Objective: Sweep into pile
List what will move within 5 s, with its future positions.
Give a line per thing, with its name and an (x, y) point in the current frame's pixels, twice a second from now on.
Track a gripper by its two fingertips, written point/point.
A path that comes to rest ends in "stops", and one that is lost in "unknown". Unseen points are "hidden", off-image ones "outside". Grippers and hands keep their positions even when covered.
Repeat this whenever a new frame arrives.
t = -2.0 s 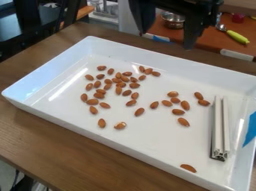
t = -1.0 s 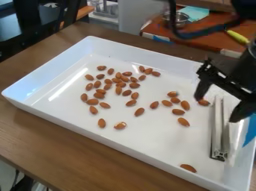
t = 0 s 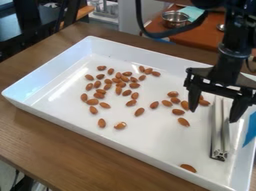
silver aluminum bar: (220, 128) (220, 128) (211, 126) (189, 118) (150, 109) (121, 101) (93, 92) (84, 70) (137, 42) (218, 66) (225, 91)
brown almonds: (132, 93) (132, 93) (132, 93) (131, 93) (124, 91) (112, 89) (100, 85) (94, 83) stops
black robot gripper: (192, 112)/(232, 122) (195, 119)/(235, 130) (192, 123)/(226, 133) (178, 119)/(199, 125) (143, 110)/(159, 116) (114, 101)/(129, 107) (87, 91)/(101, 98) (79, 68)/(94, 73) (131, 39)/(149, 44) (206, 66)/(228, 72) (214, 90)/(235, 97)

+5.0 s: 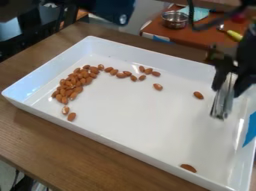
silver aluminum bar: (225, 91) (222, 104) (205, 100) (176, 92) (139, 81) (137, 78) (135, 76) (132, 74) (180, 111) (225, 129) (225, 144)
brown almonds: (94, 83) (94, 83) (94, 83) (92, 82) (90, 82) (86, 81) (82, 81) (78, 81) stops
black robot gripper: (214, 90)/(235, 97) (212, 102)/(232, 108) (196, 99)/(214, 105) (167, 92)/(184, 97) (131, 81)/(146, 85) (129, 78)/(145, 83) (127, 75)/(143, 80) (125, 72)/(142, 77) (171, 105)/(190, 113) (214, 124)/(236, 133) (214, 137)/(237, 148)

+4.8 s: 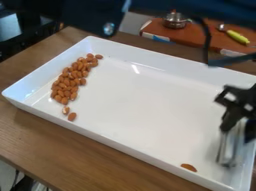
silver aluminum bar: (234, 138) (212, 148) (186, 136) (160, 123) (134, 110) (110, 100) (85, 90) (76, 84) (129, 91) (183, 98) (215, 102)
brown almonds: (77, 81) (77, 80) (79, 78) (81, 75) (83, 73) (79, 72) (75, 71) (72, 70) stops
white rectangular tray: (149, 106) (149, 105) (150, 104) (151, 102) stops
black robot gripper: (223, 132)/(246, 142) (201, 140)/(222, 152) (177, 129)/(195, 140) (153, 118)/(169, 128) (128, 106)/(142, 117) (104, 96)/(116, 107) (79, 85)/(90, 97) (70, 79)/(81, 91) (121, 86)/(136, 97) (173, 94)/(192, 103) (204, 99)/(225, 106)

